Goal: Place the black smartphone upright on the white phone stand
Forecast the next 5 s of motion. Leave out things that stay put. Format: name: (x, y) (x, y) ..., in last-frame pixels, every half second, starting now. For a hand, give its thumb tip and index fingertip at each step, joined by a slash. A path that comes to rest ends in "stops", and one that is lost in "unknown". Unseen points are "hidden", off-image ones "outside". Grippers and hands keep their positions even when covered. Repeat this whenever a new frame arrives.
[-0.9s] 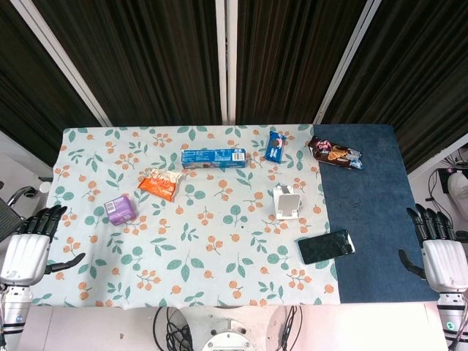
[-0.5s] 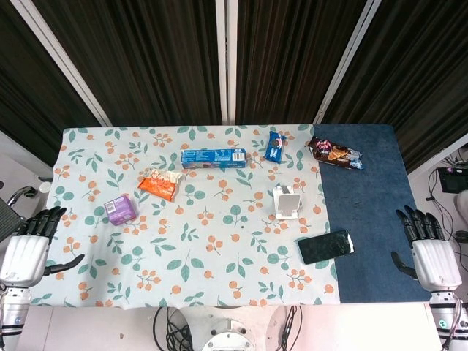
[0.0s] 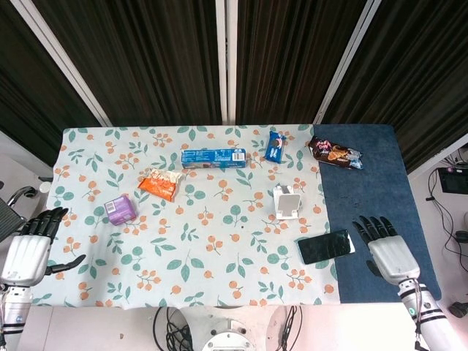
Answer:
black smartphone: (326, 246) (326, 246) (326, 246) (326, 246) (326, 246) (323, 246) (323, 244) (324, 235) (324, 209) (312, 194) (303, 197)
left robot hand: (86, 255)/(68, 209) (83, 257)/(66, 211) (82, 258)/(64, 212) (81, 258)/(63, 212) (81, 259)/(63, 213) (80, 260)/(64, 214) (80, 261)/(64, 215) (81, 260)/(64, 215) (81, 260)/(64, 214) (80, 260)/(63, 215) (77, 262)/(60, 216)
right robot hand: (367, 261)/(353, 222) (349, 260)/(331, 225) (337, 260)/(318, 227) (335, 259)/(317, 229) (335, 258)/(319, 231) (333, 257)/(318, 231) (332, 256)/(319, 230) (334, 248)/(321, 220) (339, 218)/(322, 196) (325, 194)/(292, 203) (319, 193)/(286, 206)

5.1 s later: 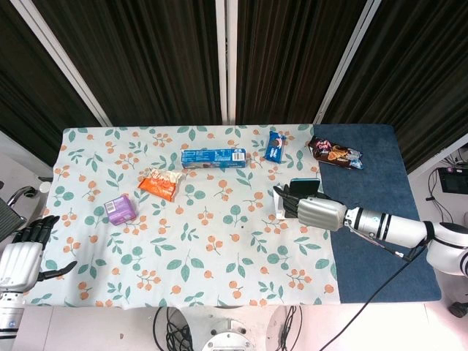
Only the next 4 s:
black smartphone: (301, 198) (296, 198) (293, 196) stops
right robot hand: (318, 193)/(284, 207) (311, 192)/(279, 207) (309, 190)/(277, 205) (308, 192)/(277, 206) (306, 193)/(275, 207) (307, 193)/(274, 206) (308, 190)/(268, 203) (324, 199)/(303, 190) (400, 250)/(410, 210)

